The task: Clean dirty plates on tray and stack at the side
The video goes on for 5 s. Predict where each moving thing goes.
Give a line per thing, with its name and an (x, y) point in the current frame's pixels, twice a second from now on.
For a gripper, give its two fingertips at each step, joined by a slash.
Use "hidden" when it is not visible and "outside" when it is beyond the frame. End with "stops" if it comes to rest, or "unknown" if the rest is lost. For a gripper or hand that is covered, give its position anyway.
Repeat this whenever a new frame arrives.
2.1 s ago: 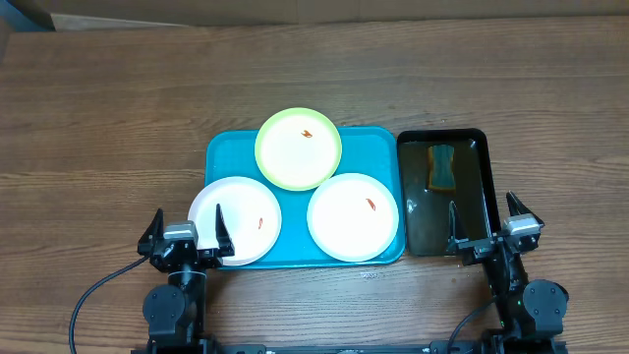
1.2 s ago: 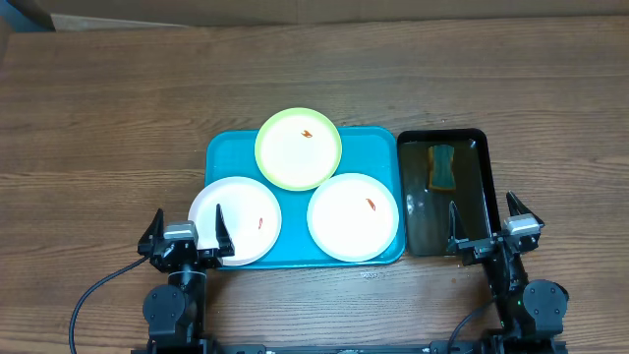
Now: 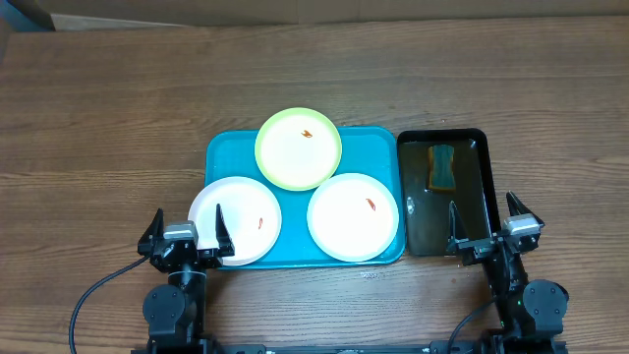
green and yellow sponge: (441, 167) (441, 167) (441, 167) (441, 167) (441, 167) (441, 167) (441, 168) (439, 169) (439, 172) (442, 180) (445, 188)
robot's left gripper: (163, 210)/(216, 206) (161, 207)/(215, 201) (177, 200)/(230, 198) (218, 168)/(236, 164) (278, 218)/(297, 218) (295, 225)/(312, 224) (296, 222)/(314, 221) (296, 220)/(317, 218) (295, 220)/(319, 218) (290, 218)/(315, 216) (289, 218)/(315, 216)
robot's right gripper: (453, 203)/(506, 194) (452, 204)/(504, 196) (473, 167)/(529, 167) (446, 145)/(484, 153) (453, 153)/(486, 161) (433, 164)/(463, 170) (435, 178)/(461, 184) (432, 179)/(462, 184) (432, 185)/(449, 188) (430, 177)/(454, 180) (430, 185)/(450, 187)

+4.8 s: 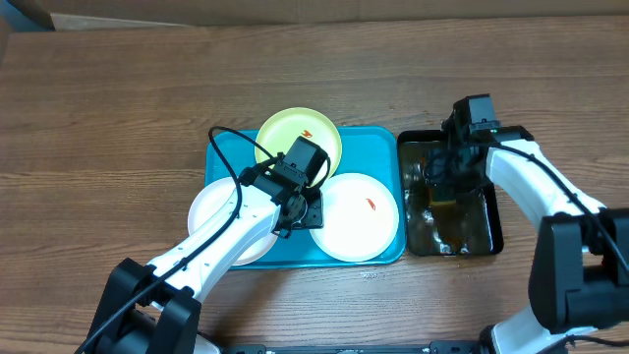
robot's left gripper: (289, 218)/(315, 216) (288, 218)/(316, 215) (288, 217)/(316, 215) (288, 217)/(316, 215) (287, 219)/(315, 216) (286, 220)/(315, 217) (287, 220)/(315, 217) (293, 227)/(311, 226) (302, 222)/(311, 221) stops
robot's right gripper: (428, 176)/(453, 180) (437, 199)/(459, 202) (436, 183)/(455, 185) (441, 174)/(448, 175) (444, 174)/(445, 174) (439, 195)/(453, 197) (441, 195)/(450, 197) (439, 195)/(453, 198) stops

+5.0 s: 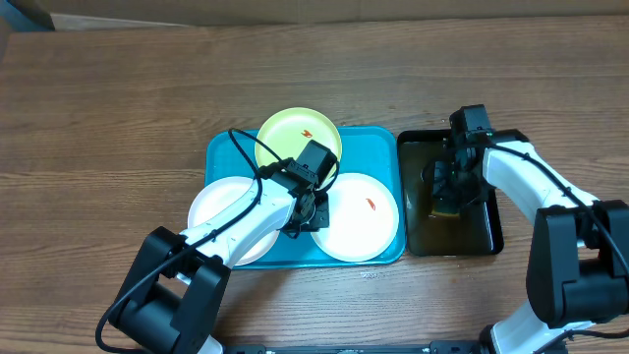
green and yellow sponge: (446, 197) (448, 201) (449, 197) (455, 196) (449, 189) (429, 190) (388, 198) (380, 205) (380, 211) (365, 224) (379, 199)
robot's right gripper: (436, 194)/(455, 197) (448, 200)/(448, 200) (449, 196)/(450, 196) (456, 194)/(456, 194) (450, 185)/(451, 185) (426, 185)/(426, 185) (379, 193)/(379, 193) (386, 201)/(386, 200) (377, 206)/(377, 206) (362, 225)/(362, 225) (381, 200)/(381, 200)

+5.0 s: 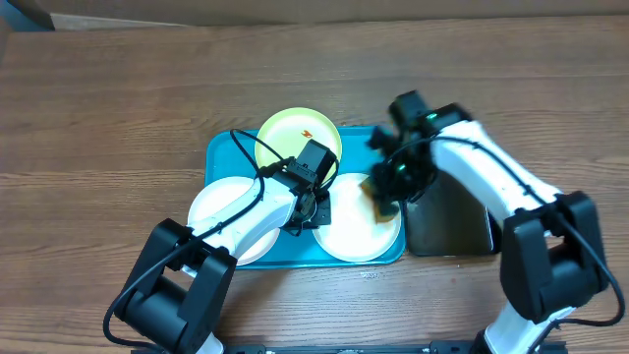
white plate: (356, 217) (356, 217) (356, 217) (356, 217) (356, 217) (356, 217) (356, 217) (356, 217) (356, 217) (356, 217) (347, 193)
green and yellow sponge: (379, 199) (446, 192) (445, 199) (447, 199) (443, 196) (445, 198) (446, 200) (446, 201) (455, 222) stops
robot's left gripper: (312, 220)/(313, 219) (311, 220)/(313, 220) (309, 221)/(314, 220) (308, 221)/(314, 220) (308, 221)/(314, 220) (306, 221)/(316, 220) (305, 221)/(317, 220) (305, 221)/(317, 220) (305, 221)/(317, 220) (310, 220)/(311, 220) (303, 186)/(303, 186)
robot's right gripper: (381, 200)/(381, 200) (443, 191)/(443, 191) (437, 197)/(456, 200) (427, 184)/(462, 190) (434, 188)/(449, 190) (434, 206)/(456, 209) (428, 182)/(459, 188) (442, 190)/(445, 190) (443, 211)/(473, 217) (458, 149)/(507, 164) (483, 144)/(531, 163)

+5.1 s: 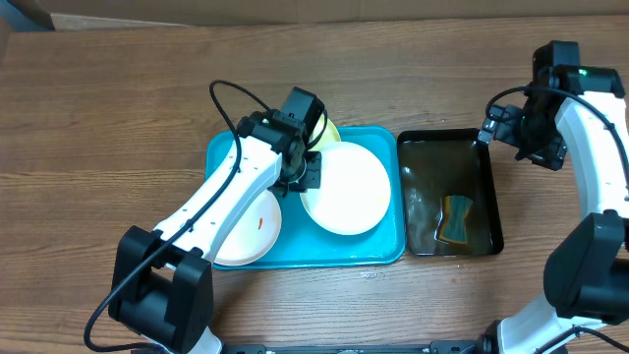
white plate: (345, 188) (369, 140) (435, 134) (449, 132) (454, 145) (404, 136) (269, 99) (138, 123) (153, 151) stops
robot's left gripper: (300, 182)/(300, 182) (324, 133)/(325, 133) (388, 115)/(388, 115) (436, 107)/(436, 107) (431, 117)/(431, 117) (386, 132)/(386, 132) (195, 107)/(195, 107) (98, 153)/(98, 153) (109, 173)/(127, 151) (162, 138)/(176, 124) (245, 135)/(266, 131)
robot's right gripper: (486, 142)/(533, 162) (533, 123)/(575, 153) (541, 124)/(582, 156) stops

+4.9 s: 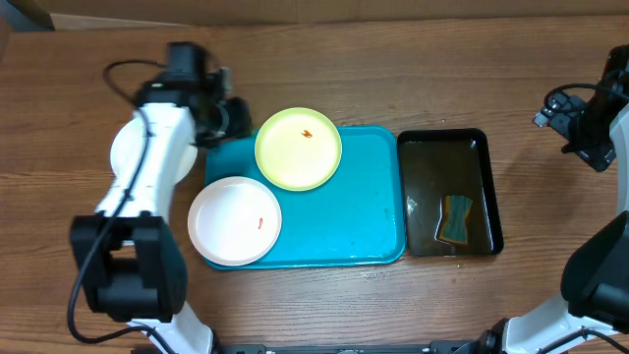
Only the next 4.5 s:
yellow-green plate: (298, 148) (298, 148) (298, 148) (301, 152) (318, 170) (333, 184) (336, 187) (340, 189) stops
robot's left gripper: (236, 134)/(256, 128) (252, 147)/(267, 144) (253, 161)/(265, 158) (256, 165)/(263, 163) (278, 169)/(278, 169) (294, 190)/(294, 189) (293, 192)/(301, 190) stops
robot's right gripper: (541, 124)/(582, 156) (541, 124)/(582, 156) (541, 124)/(582, 156) (541, 124)/(582, 156) (541, 124)/(582, 156) (541, 124)/(582, 156) (517, 121)/(550, 151) (463, 171)/(499, 188) (436, 207)/(466, 216) (438, 208)/(464, 215)

